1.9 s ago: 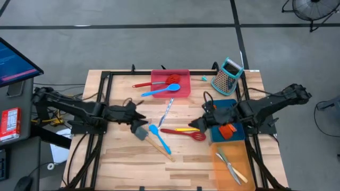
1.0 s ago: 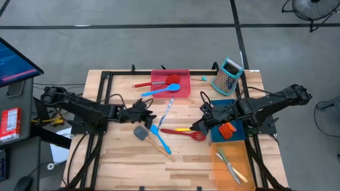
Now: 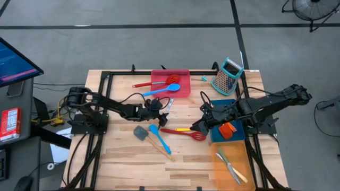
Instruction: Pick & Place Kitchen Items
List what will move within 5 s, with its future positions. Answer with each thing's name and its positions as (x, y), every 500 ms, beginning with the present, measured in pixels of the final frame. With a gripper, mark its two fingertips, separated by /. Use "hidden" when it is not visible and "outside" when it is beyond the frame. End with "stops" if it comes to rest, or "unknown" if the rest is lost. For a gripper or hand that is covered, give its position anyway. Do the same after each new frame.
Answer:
silver table knife: (166, 114) (166, 114) (166, 114) (167, 114) (167, 115) (166, 110) (159, 103) (152, 97) (154, 96) (159, 98) (162, 99)
robot's left gripper: (163, 107)/(168, 113) (167, 107)/(172, 113) (166, 111)/(171, 116) (166, 113)/(168, 115) (168, 116)/(168, 116) (170, 111)/(170, 111) (161, 102)/(161, 102) (150, 95)/(150, 95) (155, 96)/(155, 96) (162, 98)/(162, 98) (163, 98)/(163, 98)
robot's right gripper: (190, 128)/(193, 125) (190, 128)/(193, 125) (190, 128)/(193, 125) (191, 131)/(193, 127) (191, 130)/(193, 127) (190, 130)/(192, 127) (189, 129)/(190, 125) (179, 107)/(180, 102) (176, 94)/(178, 88) (166, 96)/(169, 89) (164, 93)/(167, 86)

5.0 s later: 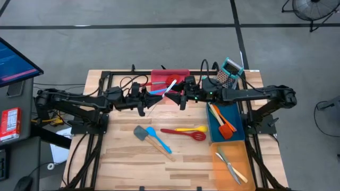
silver table knife: (161, 99) (162, 98) (163, 98) (163, 97) (163, 97) (163, 96) (167, 92) (176, 93) (200, 107) (220, 138) (228, 157)
robot's left gripper: (163, 98)/(163, 98) (164, 98)/(164, 98) (164, 97)/(164, 97) (164, 97)/(164, 97) (164, 97)/(164, 97) (164, 97)/(164, 98) (164, 98)/(163, 101) (160, 98)/(160, 101) (150, 94)/(149, 97) (148, 93)/(147, 96) (148, 93)/(147, 96)
robot's right gripper: (164, 93)/(167, 87) (164, 92)/(166, 87) (165, 93)/(165, 93) (165, 93)/(165, 92) (165, 91)/(165, 91) (165, 90)/(165, 90) (169, 88)/(169, 87) (175, 88)/(175, 88) (199, 104)/(200, 104) (218, 134)/(219, 134) (226, 152)/(227, 151)

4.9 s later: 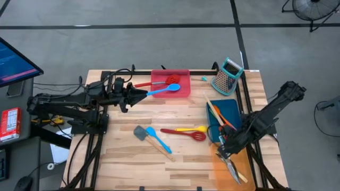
silver table knife: (228, 156) (227, 160) (226, 162) (226, 164) stops
grey spatula with wooden handle: (152, 142) (152, 142) (152, 142) (152, 142) (152, 142) (152, 142) (152, 142) (152, 142) (153, 142) (154, 140) (148, 122)
robot's left gripper: (148, 93)/(147, 96) (146, 92)/(145, 95) (146, 92)/(145, 95) (146, 92)/(145, 95) (147, 109)/(145, 115) (148, 128)/(145, 134) (153, 140)/(149, 145) (155, 142)/(151, 147) (154, 144)/(153, 145) (155, 141)/(154, 142) (153, 123)/(152, 124)
robot's right gripper: (226, 151)/(227, 150) (227, 158)/(228, 157) (224, 161)/(225, 160) (222, 158)/(224, 157) (220, 159)/(225, 155) (218, 158)/(224, 153) stops

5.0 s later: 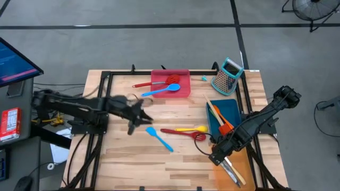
grey spatula with wooden handle: (148, 122) (134, 105) (119, 94) (113, 90) (113, 90) (130, 91) (151, 93) (160, 94) (164, 93) (164, 91) (163, 88)
robot's left gripper: (153, 123)/(152, 124) (137, 103)/(136, 104) (120, 93)/(118, 95) (107, 89)/(105, 90) (109, 89)/(107, 90) (135, 92)/(133, 94) (154, 92)/(153, 94) (161, 93)/(161, 94) (166, 92)/(166, 94) (166, 92)/(166, 93) (165, 88)/(165, 89)
robot's right gripper: (216, 158)/(221, 154) (214, 160)/(219, 155) (201, 155)/(204, 151) (181, 122)/(183, 118) (178, 113)/(179, 108) (176, 101)/(177, 96) (176, 86)/(179, 82) (177, 83)/(180, 77) (177, 80)/(181, 74) (175, 82)/(179, 76) (170, 85)/(174, 78)

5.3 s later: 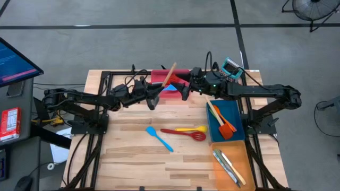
grey spatula with wooden handle: (162, 86) (162, 86) (164, 88) (169, 88) (172, 90) (186, 84) (203, 97) (220, 110) (226, 116) (225, 116) (223, 117)
robot's left gripper: (164, 86)/(164, 87) (163, 84)/(164, 86) (165, 87)/(165, 88) (169, 88)/(170, 90) (169, 87)/(170, 89) (163, 87)/(164, 90) (149, 83)/(149, 85) (147, 82)/(147, 84) (139, 78)/(140, 79) (130, 73)/(130, 74) (130, 73)/(130, 74)
robot's right gripper: (171, 82)/(176, 75) (170, 79)/(175, 72) (171, 77)/(176, 70) (172, 77)/(177, 73) (174, 76)/(174, 76) (188, 71)/(188, 71) (211, 87)/(211, 87) (220, 98)/(220, 98) (218, 103)/(218, 103) (215, 101)/(215, 101) (214, 102)/(214, 101)

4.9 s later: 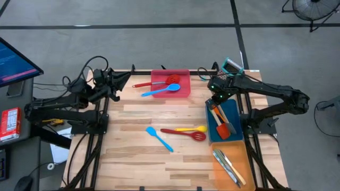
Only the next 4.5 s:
small blue silicone spoon: (158, 138) (158, 138) (158, 138) (158, 138) (158, 138) (158, 138) (158, 138) (158, 136) (155, 124) (152, 112)
robot's left gripper: (130, 73)/(130, 74) (130, 73)/(130, 74) (141, 91)/(141, 94) (157, 124)/(153, 132) (164, 137)/(160, 144) (167, 144)/(162, 150) (167, 142)/(163, 148) (166, 143)/(165, 144) (168, 140)/(168, 141) (163, 115)/(163, 115)
robot's right gripper: (214, 102)/(214, 102) (212, 100)/(215, 98) (201, 98)/(204, 93) (205, 114)/(209, 108) (206, 120)/(210, 115) stops

